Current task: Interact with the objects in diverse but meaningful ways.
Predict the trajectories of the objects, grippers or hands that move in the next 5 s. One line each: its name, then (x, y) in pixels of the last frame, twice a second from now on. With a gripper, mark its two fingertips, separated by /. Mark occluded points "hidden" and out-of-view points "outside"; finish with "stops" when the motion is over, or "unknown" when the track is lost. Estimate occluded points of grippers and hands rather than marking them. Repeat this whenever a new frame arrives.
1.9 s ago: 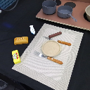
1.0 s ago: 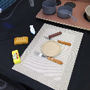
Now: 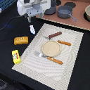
white and blue toy fish: (32, 30) (32, 30) (32, 30) (32, 30) (35, 29) (36, 28) (36, 26) (38, 21) (39, 19) (39, 23) (37, 30)
gripper: (29, 18)/(40, 15) (29, 23)/(39, 21) (29, 29)/(39, 27) (28, 31)/(38, 28) (31, 30)/(38, 29) (34, 30)/(36, 29) (35, 29)/(37, 28) (36, 23)/(39, 22) (37, 19)/(41, 18) (39, 21)/(43, 20) (35, 31)/(39, 30)

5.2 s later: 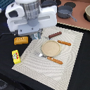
white and blue toy fish: (35, 34) (35, 43) (33, 49) (32, 60) hidden hidden hidden hidden (43, 66) stops
gripper: (33, 35)/(38, 35) (33, 45)/(37, 44) (32, 50)/(36, 49) (30, 62)/(34, 60) (38, 65)/(42, 64) (42, 72)/(46, 70) (43, 72)/(48, 69) (44, 68)/(57, 61) (48, 61)/(57, 48) (51, 56)/(55, 42) (58, 49)/(60, 36)

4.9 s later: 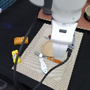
gripper: (57, 50)/(60, 37) (61, 44)/(62, 32) (62, 40)/(62, 28) (62, 37)/(61, 26) (62, 34)/(60, 24) (64, 32)/(60, 23) (63, 36)/(60, 27) (62, 33)/(58, 25) (63, 33)/(59, 26) (61, 34)/(59, 32) (60, 34)/(59, 33)

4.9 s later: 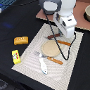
brown toy sausage: (54, 36) (54, 36) (55, 36) (57, 31) (60, 22) (59, 22) (55, 29) (52, 36) (51, 42) (50, 45) (51, 47)
gripper: (60, 34)/(59, 33) (60, 34)/(59, 33) (61, 34)/(60, 33) (63, 31)/(62, 30) (67, 20)/(66, 19) (71, 11)/(69, 10) (67, 21)/(65, 20) (60, 32)/(59, 30) (59, 38)/(57, 37) (57, 43)/(56, 41) (57, 44)/(56, 42)

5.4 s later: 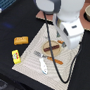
gripper: (62, 43)/(58, 37) (63, 38)/(56, 28) (54, 38)/(49, 28) (47, 41)/(42, 31) (41, 41)/(37, 30) (34, 42)/(31, 31) (24, 47)/(28, 36) (14, 50)/(24, 41) (10, 54)/(24, 48) (10, 56)/(24, 54) (4, 58)/(18, 58)

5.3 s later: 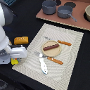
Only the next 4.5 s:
yellow toy carton: (14, 58) (13, 57) (12, 56) (22, 44) (35, 29) (46, 22) (53, 24) (58, 27) (60, 29) (61, 31)
gripper: (3, 59)/(17, 58) (4, 59)/(17, 58) (8, 59)/(14, 58) (14, 48)/(21, 47) (29, 29)/(36, 28) (42, 21)/(48, 19) (50, 25)/(55, 23) (55, 27)/(59, 25) (59, 29)/(62, 27) (61, 29)/(65, 25)

